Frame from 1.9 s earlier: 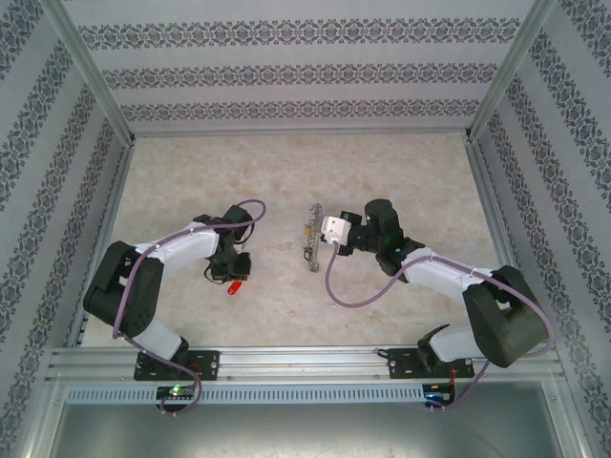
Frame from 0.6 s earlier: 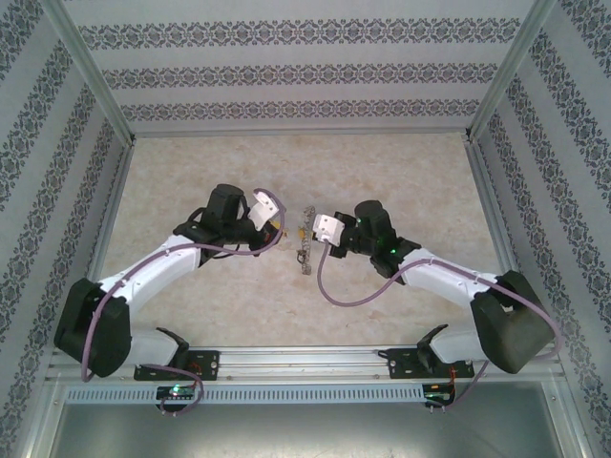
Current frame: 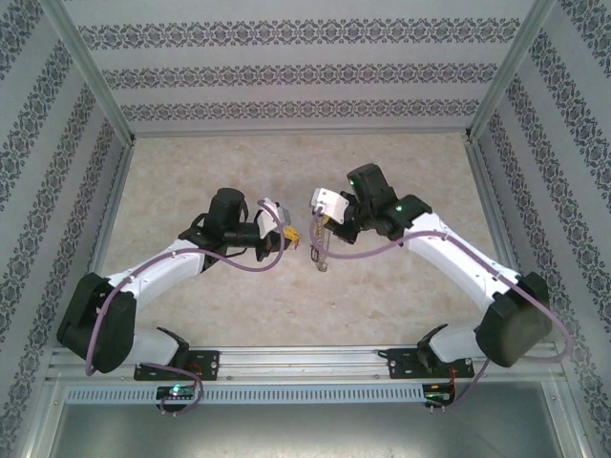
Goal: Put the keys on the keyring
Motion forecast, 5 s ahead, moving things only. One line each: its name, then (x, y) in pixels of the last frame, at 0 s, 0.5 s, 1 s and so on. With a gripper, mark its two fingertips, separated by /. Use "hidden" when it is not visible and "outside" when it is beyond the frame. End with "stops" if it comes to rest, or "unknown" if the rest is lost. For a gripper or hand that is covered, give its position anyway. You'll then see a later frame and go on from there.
metal disc with keyrings: (320, 239) (314, 238) (305, 248) (306, 250) (307, 252) (307, 254) stops
key with red tag: (296, 243) (296, 248) (298, 242) (298, 248) (299, 253) (299, 257) (301, 255) (301, 253) (299, 252) stops
robot's left gripper: (297, 238)/(298, 238) (297, 242)/(297, 243) (301, 236)/(301, 236) (299, 233)/(299, 234) (291, 241)/(291, 241) (300, 254)/(300, 255) (300, 251)/(300, 252) (299, 247)/(299, 247) (297, 241)/(297, 242) (295, 243)/(295, 244) (298, 249)/(298, 250)
robot's right gripper: (326, 221)/(326, 221) (324, 225)/(324, 225) (311, 236)/(311, 236) (312, 243)/(312, 243) (313, 241)/(313, 241) (313, 241)/(313, 241) (310, 245)/(310, 245) stops

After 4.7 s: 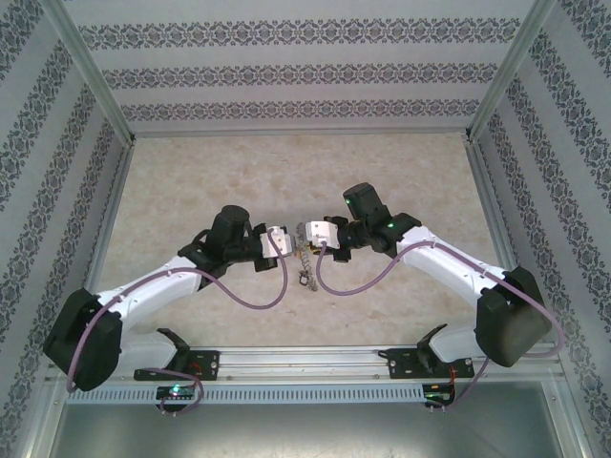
metal disc with keyrings: (305, 257) (304, 257) (303, 257) (305, 259) (308, 262) (311, 264) (311, 269) (306, 275) (305, 280) stops
key with red tag: (296, 251) (296, 253) (296, 256) (296, 255) (297, 252) (297, 249) (258, 228) (246, 227) (243, 229) stops
robot's left gripper: (295, 246)/(295, 247) (297, 249)/(297, 250) (296, 252)/(296, 253) (296, 253)/(296, 254) (302, 252)/(302, 252) (293, 244)/(293, 245) (254, 223)/(254, 223) (240, 220)/(240, 221) (239, 224)/(239, 224) stops
robot's right gripper: (309, 247)/(309, 247) (307, 247)/(307, 247) (308, 245)/(308, 245) (310, 246)/(310, 246) (311, 248)/(311, 248) (309, 247)/(309, 247) (298, 250)/(298, 250) (285, 262)/(285, 262) (282, 271)/(282, 271) (285, 274)/(285, 274) (286, 275)/(286, 275)

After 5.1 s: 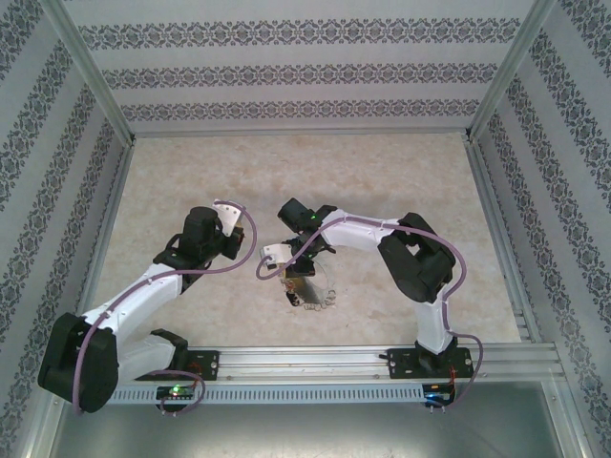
robot's right gripper: (287, 276)/(287, 275) (289, 276)/(289, 275) (293, 283)/(292, 281) (296, 287)/(295, 282) (295, 285)/(293, 280) (292, 287)/(290, 282) (293, 286)/(291, 283) (293, 287)/(292, 285) (296, 290)/(294, 286) stops

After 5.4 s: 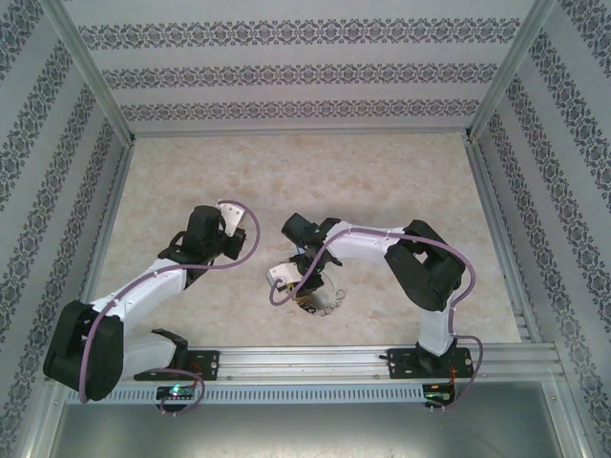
metal disc with keyrings: (317, 288) (313, 285) (313, 285) (313, 285) (311, 283) (310, 283) (309, 281) (306, 279) stops
robot's right gripper: (295, 295)/(292, 290) (292, 289)/(289, 284) (292, 284)/(290, 279) (291, 286)/(289, 279) (289, 284)/(287, 277) (289, 286)/(288, 281) (288, 285)/(287, 279) (286, 280)/(286, 275) (287, 272)/(287, 267) (288, 279)/(288, 273) (286, 280)/(286, 271)

